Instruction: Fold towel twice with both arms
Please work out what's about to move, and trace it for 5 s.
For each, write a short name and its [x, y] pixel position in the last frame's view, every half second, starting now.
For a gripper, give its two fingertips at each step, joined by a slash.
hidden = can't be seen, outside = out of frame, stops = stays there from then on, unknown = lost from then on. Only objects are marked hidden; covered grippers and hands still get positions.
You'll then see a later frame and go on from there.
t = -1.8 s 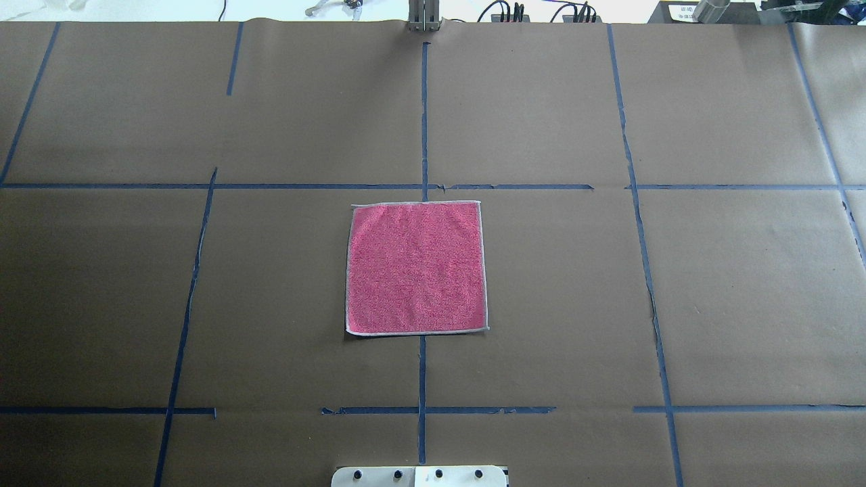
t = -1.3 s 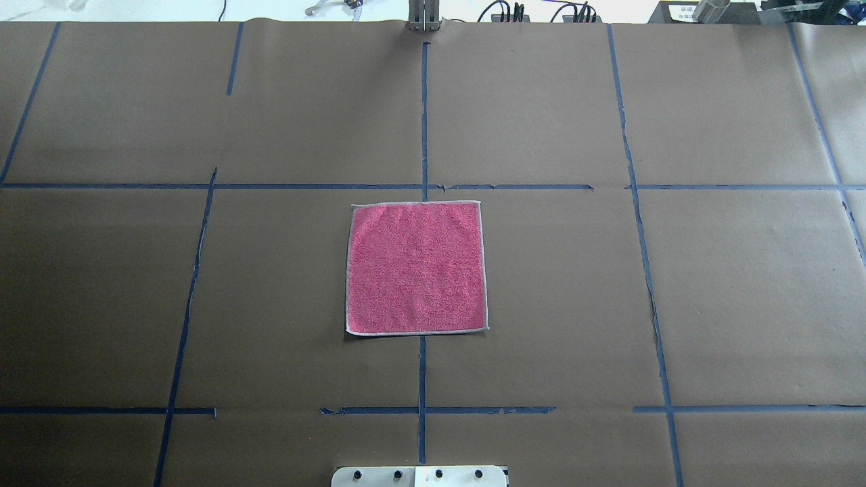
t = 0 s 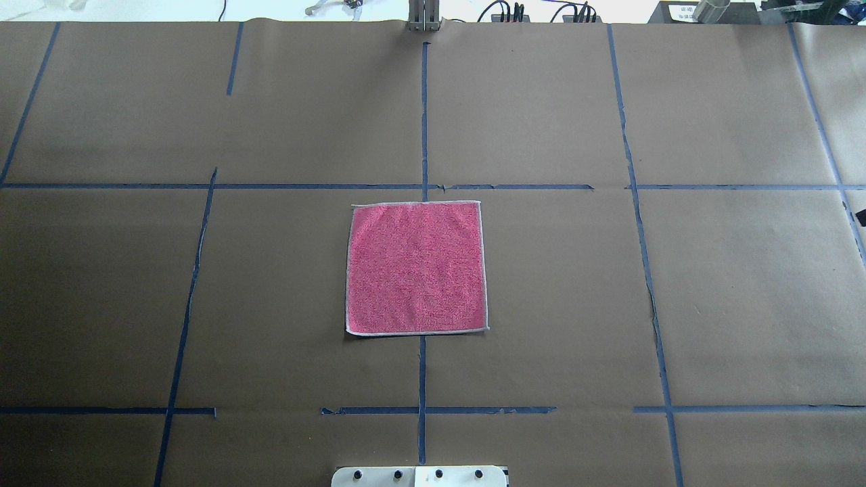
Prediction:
robot's left gripper: outside outside outside [16, 232]/[69, 228] [157, 258]/[213, 245] [210, 277]/[264, 261] [229, 284]/[283, 267] [236, 284]/[290, 267] [271, 315]/[324, 297] [310, 352]/[357, 333] [329, 346]/[370, 328]
robot's right gripper: [857, 221]/outside [715, 229]/[760, 231] [563, 261]/[613, 268] [486, 291]/[536, 306] [461, 303]/[506, 320] [462, 315]/[503, 330] [465, 321]/[496, 334] [478, 328]/[479, 328] [479, 322]/[479, 322] stops

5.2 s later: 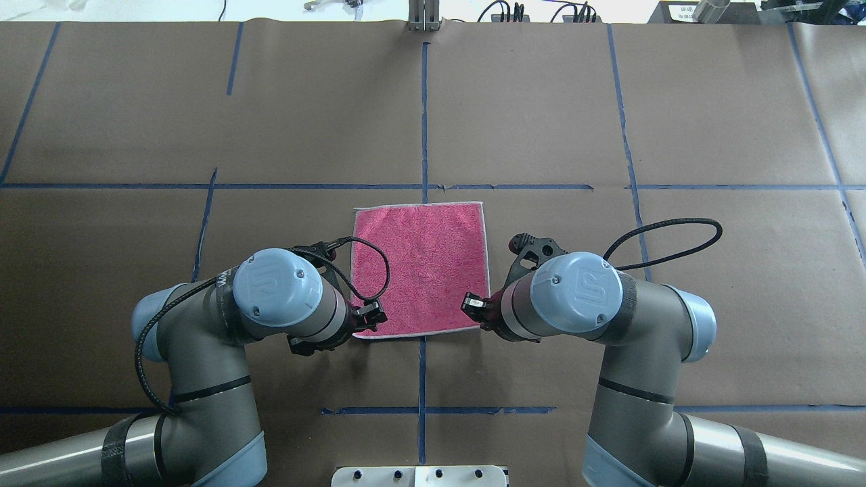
pink and gray towel: [419, 271] [419, 271] [420, 271] [422, 272] [429, 279] [439, 286] [440, 274] [440, 262] [440, 254] stops
robot's left gripper: [332, 345]/[372, 328] [342, 341]/[367, 331] [343, 341]/[364, 332] [358, 335]/[358, 335] [372, 331]/[372, 331] [377, 328]/[377, 328] [377, 297]/[377, 297] [378, 251]/[378, 251] [369, 233]/[369, 232] [370, 227]/[370, 227] [373, 227]/[382, 221]
robot's right gripper: [484, 324]/[485, 324] [485, 325]/[485, 325] [485, 325]/[485, 325] [485, 325]/[486, 326] [487, 337]/[488, 337] [494, 347]/[495, 347] [503, 302]/[504, 302] [498, 258]/[498, 258] [502, 240]/[502, 240] [505, 239]/[505, 239] [496, 232]/[514, 240]

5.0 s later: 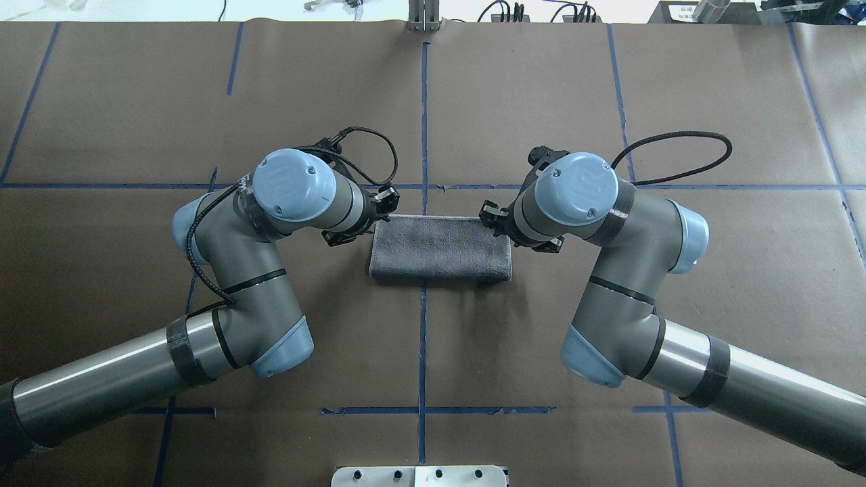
pink and gray towel: [441, 249] [441, 249] [441, 249] [441, 249] [441, 249] [440, 248] [436, 245] [421, 239] [430, 242] [439, 246] [447, 248]
robot's left gripper: [373, 227]/[382, 221] [360, 243]/[387, 223] [361, 279]/[388, 257] [362, 286]/[388, 264] [361, 283]/[383, 265] [373, 271]/[373, 271] [363, 251]/[363, 251] [351, 222]/[352, 222] [397, 223]/[397, 223] [441, 245]/[441, 245] [462, 255]/[463, 255]
robot's right gripper: [496, 232]/[514, 240] [485, 217]/[514, 232] [489, 218]/[521, 235] [492, 219]/[523, 236] [493, 218]/[525, 235] [501, 219]/[533, 237] [507, 218]/[540, 236] [525, 205]/[557, 225] [549, 185]/[581, 207] stops

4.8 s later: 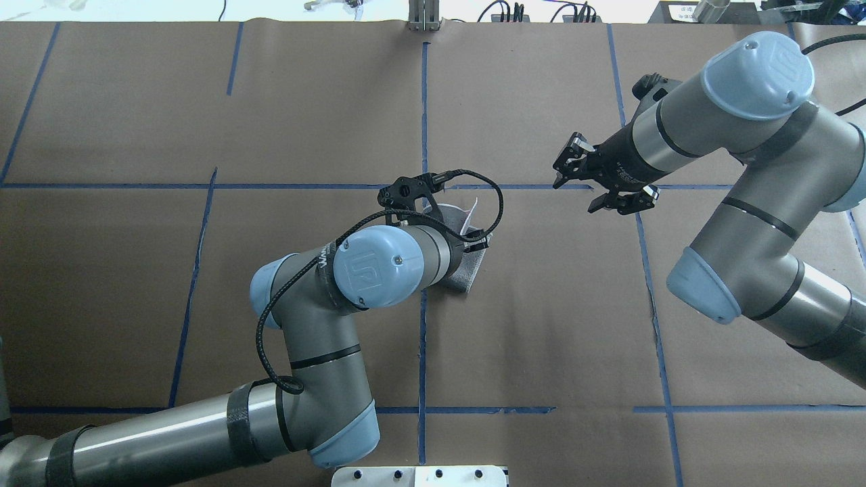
robot's left gripper: [459, 248]/[460, 247] [456, 270]/[476, 266] [436, 259]/[484, 246] [345, 229]/[394, 220] [205, 201]/[252, 199] [26, 187]/[70, 199] outside outside outside outside outside
robot's right gripper: [556, 185]/[588, 207] [555, 184]/[589, 207] [567, 172]/[603, 197] [649, 146]/[697, 173] [755, 161]/[807, 173] [853, 183]/outside outside outside outside outside outside

